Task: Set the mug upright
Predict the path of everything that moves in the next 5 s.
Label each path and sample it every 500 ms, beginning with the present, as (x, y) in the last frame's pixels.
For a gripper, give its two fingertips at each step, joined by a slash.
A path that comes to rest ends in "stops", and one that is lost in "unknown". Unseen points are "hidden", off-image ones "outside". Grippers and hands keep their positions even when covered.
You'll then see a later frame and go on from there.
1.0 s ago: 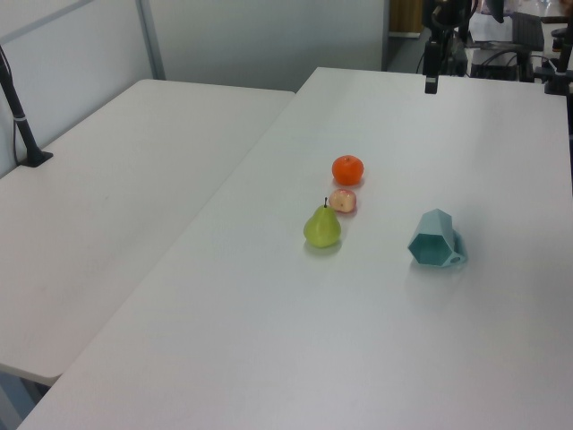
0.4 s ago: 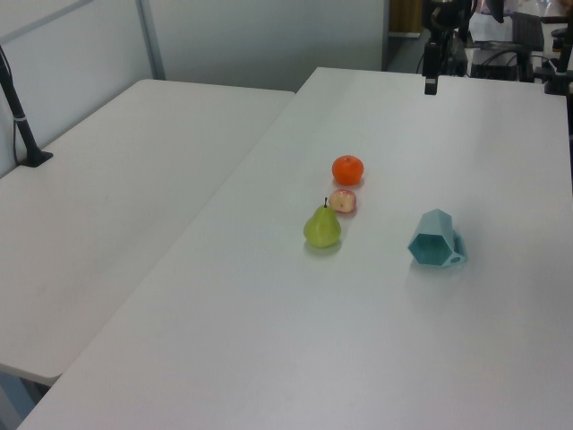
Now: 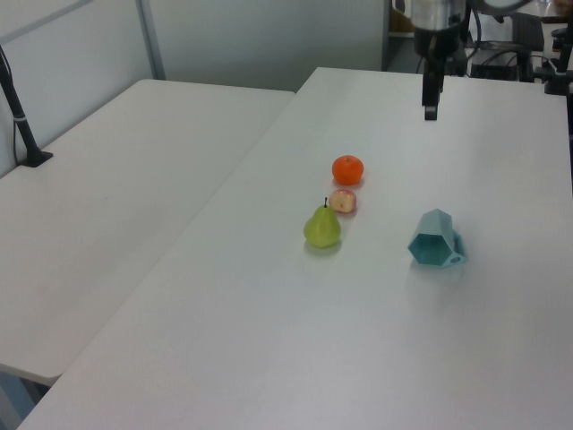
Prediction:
teal hexagonal mug: (436, 239) (436, 239) (436, 239) (437, 238) (442, 234) (437, 204) (403, 200) (394, 215) (396, 227) stops
gripper: (439, 92)/(432, 117) (447, 131)/(444, 168) (447, 179)/(445, 224) (440, 206)/(438, 245) (446, 213)/(446, 223) (440, 195)/(440, 200) (415, 181)/(414, 186) (391, 202)/(390, 205) (394, 207)/(392, 215) (399, 148)/(391, 173) (430, 80)/(416, 101)

